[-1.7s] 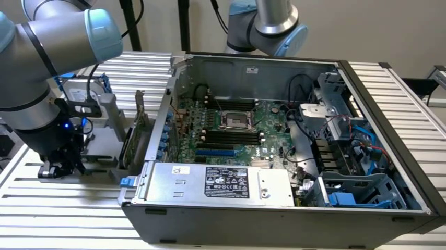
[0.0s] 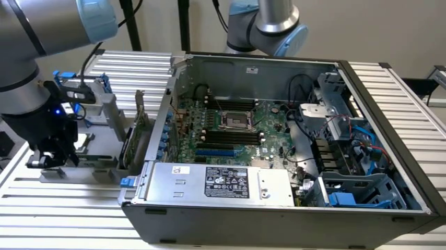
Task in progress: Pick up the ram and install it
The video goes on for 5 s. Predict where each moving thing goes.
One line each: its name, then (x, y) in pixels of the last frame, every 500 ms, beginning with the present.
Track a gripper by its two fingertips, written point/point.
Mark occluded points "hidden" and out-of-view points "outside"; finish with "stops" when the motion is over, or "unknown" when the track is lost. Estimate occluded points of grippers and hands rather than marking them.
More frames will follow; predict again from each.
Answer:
green RAM stick: (71, 162) (67, 157) (64, 151) (62, 144) (69, 137) (76, 129) (83, 122) (92, 117) (106, 115) (119, 114) (133, 113)
gripper: (74, 163)/(73, 164) (70, 157)/(69, 158) (67, 150)/(66, 152) (68, 143)/(68, 145) (72, 135)/(71, 137) (77, 127)/(76, 129) (86, 120)/(85, 121) (97, 114)/(96, 116) (110, 112)/(109, 114) (124, 112)/(123, 113) (138, 112)/(137, 114)

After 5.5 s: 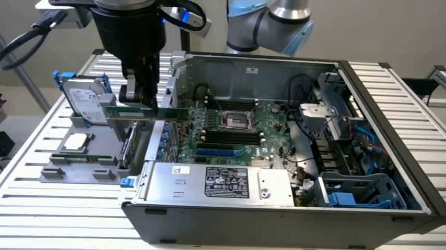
green RAM stick: (147, 113) (161, 113) (175, 113) (189, 113) (199, 111) (206, 108) (214, 105) (219, 101) (222, 98) (227, 96) (230, 95)
gripper: (152, 112)/(151, 114) (166, 112)/(165, 114) (180, 112)/(179, 113) (193, 111)/(193, 113) (207, 111)/(207, 112) (216, 108)/(216, 109) (220, 104)/(220, 105) (223, 100)/(223, 101) (226, 96)/(226, 97) (230, 94)/(230, 95) (235, 94)/(235, 95)

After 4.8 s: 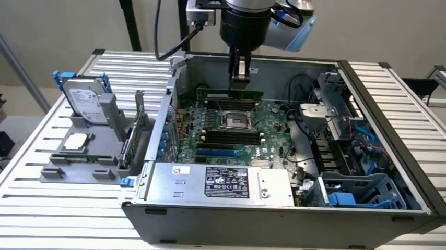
green RAM stick: (229, 95) (232, 95) (233, 95) (233, 95) (233, 95) (233, 95) (233, 95) (233, 96) (234, 99) (235, 102) (235, 105)
gripper: (233, 94)/(233, 95) (236, 94)/(236, 95) (237, 94)/(237, 95) (237, 94)/(237, 95) (237, 94)/(237, 95) (237, 94)/(237, 95) (237, 94)/(237, 95) (237, 95)/(237, 96) (237, 98)/(237, 99) (237, 101)/(237, 103) (238, 105)/(238, 106)

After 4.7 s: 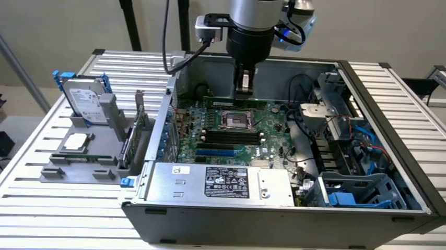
green RAM stick: (235, 103) (235, 107) (236, 110) (236, 113) (235, 116) (235, 119) (234, 123) (233, 127) (233, 130) stops
gripper: (238, 103)/(238, 104) (238, 106)/(238, 107) (238, 109)/(238, 110) (238, 113)/(238, 114) (238, 117)/(238, 118) (238, 120)/(238, 121) (237, 123)/(237, 124) (237, 126)/(237, 127) (237, 129)/(237, 131) (236, 132)/(236, 133) (236, 134)/(236, 136)

